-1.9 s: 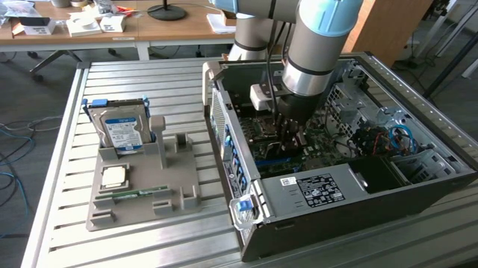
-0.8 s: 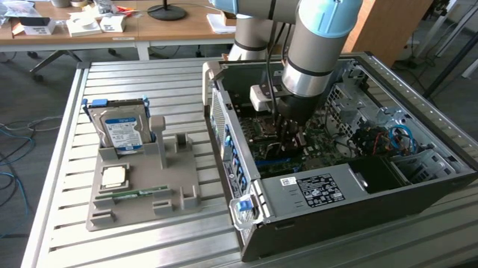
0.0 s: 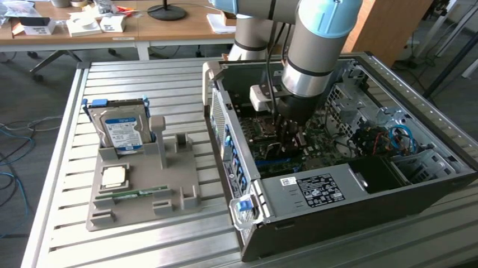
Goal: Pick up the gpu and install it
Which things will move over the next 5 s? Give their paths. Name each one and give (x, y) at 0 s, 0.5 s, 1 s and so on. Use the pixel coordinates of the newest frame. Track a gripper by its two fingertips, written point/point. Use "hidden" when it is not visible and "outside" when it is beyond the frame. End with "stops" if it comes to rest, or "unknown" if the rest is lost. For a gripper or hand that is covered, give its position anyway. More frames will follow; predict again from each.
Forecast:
gripper: (279, 145)/(282, 152) (280, 140)/(284, 149) (284, 127)/(288, 135) (286, 120)/(291, 128) (288, 113)/(293, 122) (289, 111)/(294, 119) (289, 111)/(294, 119) (289, 111)/(294, 119) (290, 112)/(293, 118) stops

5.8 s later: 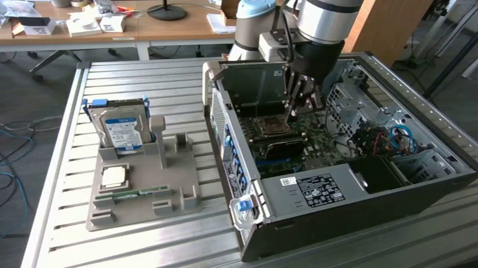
gripper: (290, 119)/(290, 119) (289, 122)/(289, 122) (288, 125)/(288, 125) (287, 128)/(287, 128) (286, 131)/(286, 131) (285, 133)/(285, 133) (284, 133)/(284, 133) (281, 131)/(281, 132) (279, 133)/(279, 134) stops

